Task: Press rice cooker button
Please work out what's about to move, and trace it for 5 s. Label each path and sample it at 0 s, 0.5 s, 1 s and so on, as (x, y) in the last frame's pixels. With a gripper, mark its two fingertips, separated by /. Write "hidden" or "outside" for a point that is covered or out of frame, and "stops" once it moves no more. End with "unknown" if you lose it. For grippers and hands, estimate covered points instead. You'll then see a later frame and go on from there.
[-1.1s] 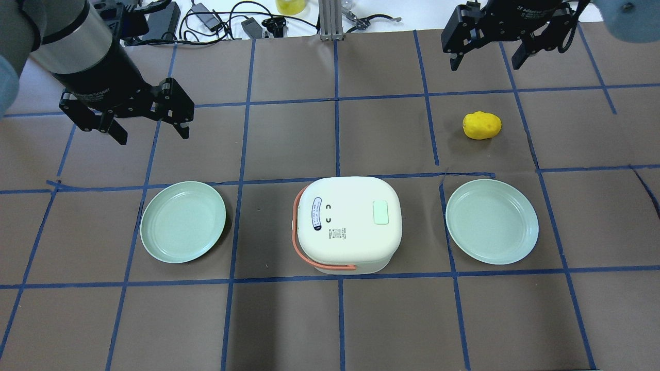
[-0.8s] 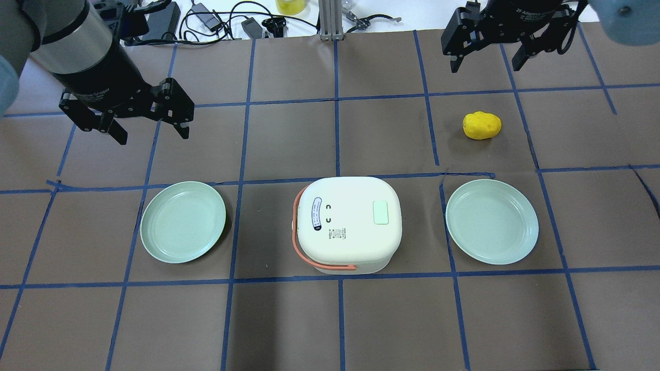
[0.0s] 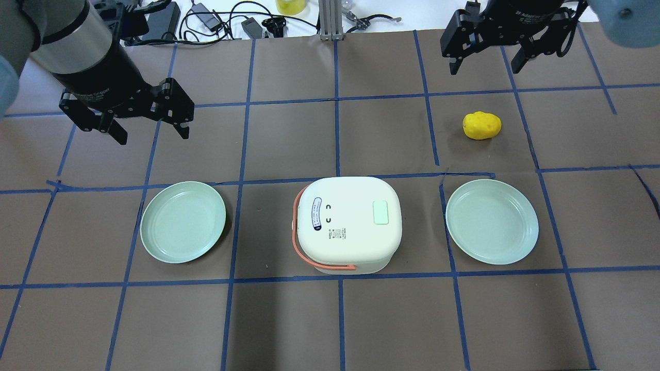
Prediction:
robot's right gripper: (455, 69)/(513, 67) (455, 69)/(513, 67) (453, 89)/(485, 88) (412, 151)/(413, 151) (386, 187)/(387, 187) (382, 204)/(384, 203) (383, 212)/(387, 211) (369, 178)/(401, 173) (400, 113)/(453, 105) (451, 76)/(508, 68) (454, 76)/(511, 68)

